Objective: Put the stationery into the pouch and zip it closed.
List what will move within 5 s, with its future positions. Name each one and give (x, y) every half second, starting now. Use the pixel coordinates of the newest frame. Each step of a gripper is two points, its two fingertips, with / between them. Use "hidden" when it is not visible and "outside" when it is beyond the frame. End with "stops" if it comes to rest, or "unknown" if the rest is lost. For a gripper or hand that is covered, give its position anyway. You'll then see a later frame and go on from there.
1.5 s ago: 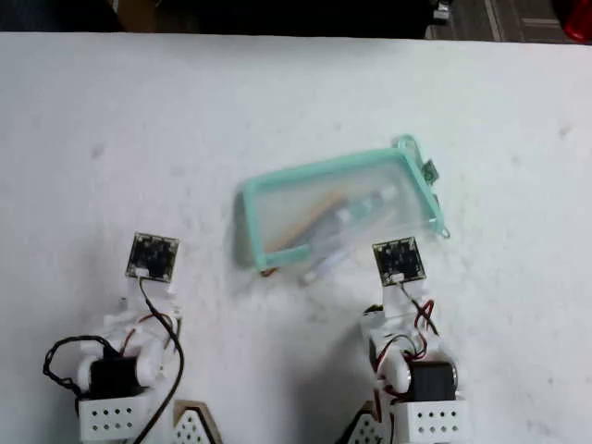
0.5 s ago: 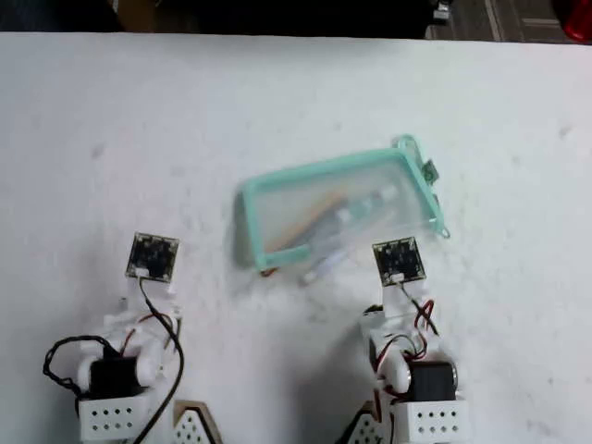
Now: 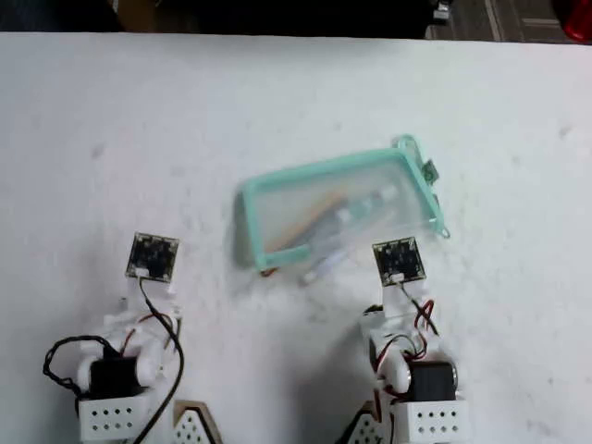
left gripper: (154, 270)/(161, 272) (154, 270)/(161, 272) (154, 270)/(161, 272) (154, 270)/(161, 272) (154, 270)/(161, 272) (149, 262)/(161, 265) (155, 232)/(171, 238) (183, 189)/(197, 194) (220, 186)/(241, 201) (225, 194)/(253, 212) (214, 193)/(244, 207)
right gripper: (377, 303)/(387, 302) (377, 303)/(387, 302) (377, 303)/(387, 302) (377, 303)/(387, 302) (377, 297)/(387, 296) (378, 268)/(388, 267) (390, 237)/(400, 237) (415, 237)/(426, 237) (430, 233)/(443, 233) (432, 210)/(449, 209) (422, 197)/(444, 192)

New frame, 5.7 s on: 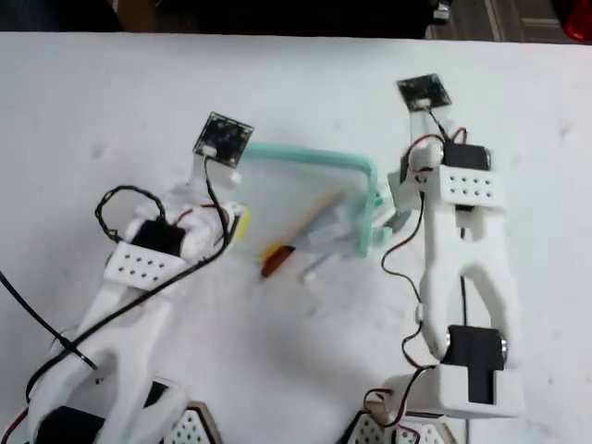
translucent teal zipper pouch: (300, 203) (300, 203) (300, 203) (300, 203) (294, 201) (267, 186) (240, 172) (223, 181) (226, 184) (230, 178) (231, 168)
left gripper: (218, 194)/(248, 207) (218, 196)/(248, 210) (219, 195)/(248, 209) (220, 193)/(249, 208) (220, 195)/(252, 212) (220, 208)/(266, 234) (220, 220)/(280, 256) (210, 203)/(264, 238) (215, 186)/(262, 226) (238, 169)/(275, 209) (215, 155)/(239, 164)
right gripper: (390, 222)/(418, 211) (387, 226)/(403, 205) (385, 226)/(398, 209) (383, 227)/(393, 213) (374, 224)/(382, 213) (341, 207)/(348, 197) (307, 190)/(314, 180) (263, 185)/(270, 176) (268, 194)/(275, 185) (264, 187)/(271, 178) (242, 161)/(249, 152)

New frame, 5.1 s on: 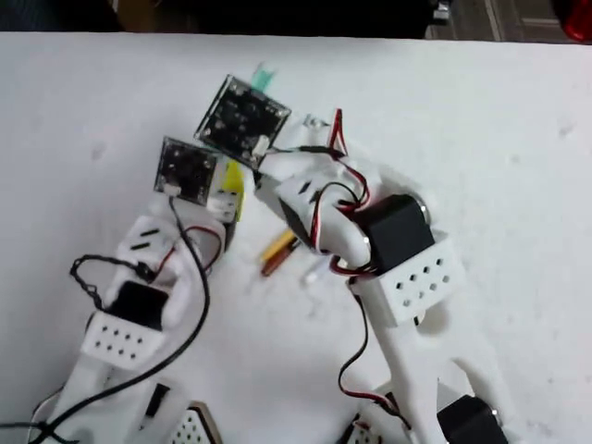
translucent teal zipper pouch: (231, 166) (229, 170) (227, 173) (224, 176) (220, 180) stops
white pen: (344, 249) (344, 249) (344, 249) (344, 249) (344, 249) (344, 249) (343, 247) (341, 245) (342, 245) (359, 257) (376, 198)
left gripper: (211, 152)/(232, 155) (207, 160)/(227, 164) (203, 169)/(222, 173) (200, 176)/(216, 180) (198, 177)/(212, 180) (200, 179)/(211, 181) (212, 184)/(223, 187) (221, 187)/(231, 191) stops
right gripper: (238, 155)/(245, 147) (250, 124)/(257, 116) (263, 92)/(270, 86) (278, 73)/(287, 66) (305, 104)/(323, 92) (331, 140)/(356, 125) (357, 190)/(381, 186) (368, 221)/(391, 224) (358, 222)/(382, 226) (367, 221)/(383, 223) (381, 157)/(392, 158)

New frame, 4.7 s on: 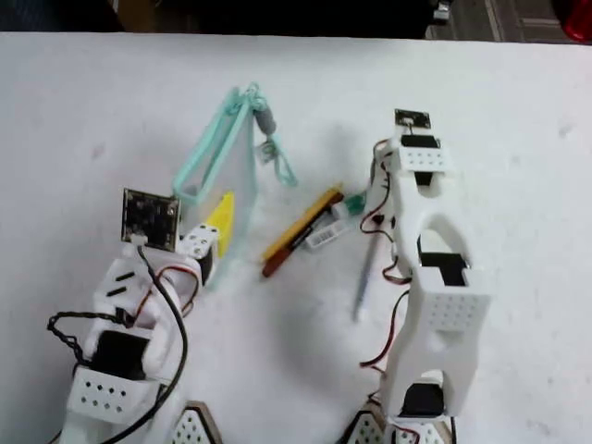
white pen: (370, 264) (379, 154) (322, 122) (249, 109) hidden hidden hidden hidden hidden hidden hidden
yellow pen: (302, 224) (302, 224) (302, 224) (302, 224) (302, 224) (302, 224) (302, 224) (302, 224) (307, 226) (312, 228) (320, 191)
red and black marker: (302, 235) (302, 235) (302, 235) (302, 235) (302, 235) (302, 235) (302, 235) (303, 236) (305, 241) (308, 246) (308, 246)
right gripper: (376, 220)/(386, 222) (385, 115)/(396, 116) (322, 80)/(338, 77) (241, 61)/(263, 55) (177, 74)/(252, 37) (305, 110)/(348, 95) (341, 150)/(370, 147) (320, 184)/(347, 186) (322, 187)/(341, 189) (323, 190)/(335, 191) (323, 142)/(334, 142)

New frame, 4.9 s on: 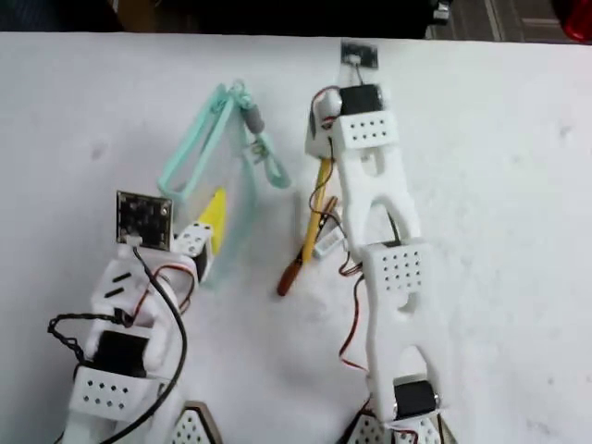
yellow pen: (318, 205) (327, 132) (351, 128) (276, 70) (206, 91) (198, 153) hidden hidden hidden hidden hidden
red and black marker: (308, 246) (308, 246) (308, 246) (308, 246) (308, 246) (308, 246) (308, 246) (308, 246) (308, 246) (308, 246) (312, 234)
right gripper: (322, 155)/(333, 155) (327, 91)/(339, 91) (354, 71)/(370, 70) (283, 27)/(304, 24) (195, 41)/(216, 33) (182, 68)/(229, 45) (232, 72)/(286, 52) (293, 159)/(326, 151) (301, 199)/(330, 191) (296, 220)/(326, 211) (310, 206)/(324, 205)

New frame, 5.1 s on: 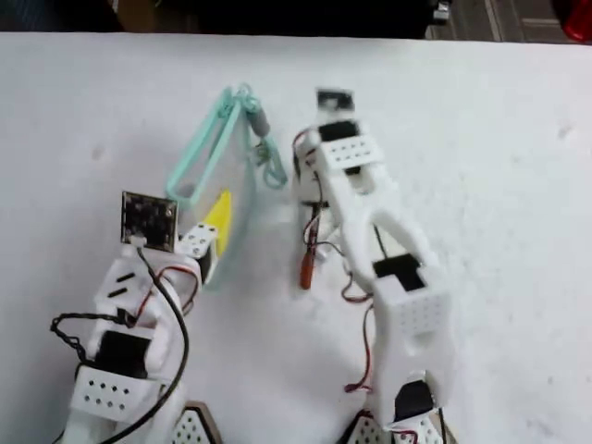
red and black marker: (314, 231) (339, 117) (244, 67) (221, 79) hidden hidden hidden hidden hidden hidden hidden
green and white glue stick: hidden (364, 201) hidden hidden hidden (364, 201) (364, 201) (364, 201) (364, 201) (359, 89) (266, 72)
left gripper: (220, 187)/(229, 191) (220, 187)/(229, 190) (228, 191)/(238, 194) (228, 191)/(238, 194) (228, 191)/(238, 194) (228, 191)/(238, 194) (228, 191)/(238, 194) (228, 191)/(238, 194) (228, 191)/(238, 194) (237, 193)/(246, 198) (240, 200)/(250, 204)
right gripper: (312, 203)/(323, 203) (339, 89)/(353, 87) (238, 35)/(259, 33) (209, 54)/(234, 44) (192, 95)/(245, 63) (305, 57)/(329, 52) (375, 168)/(400, 178) (367, 189)/(388, 205) (365, 189)/(382, 201) (357, 70)/(376, 76) (246, 63)/(283, 44)

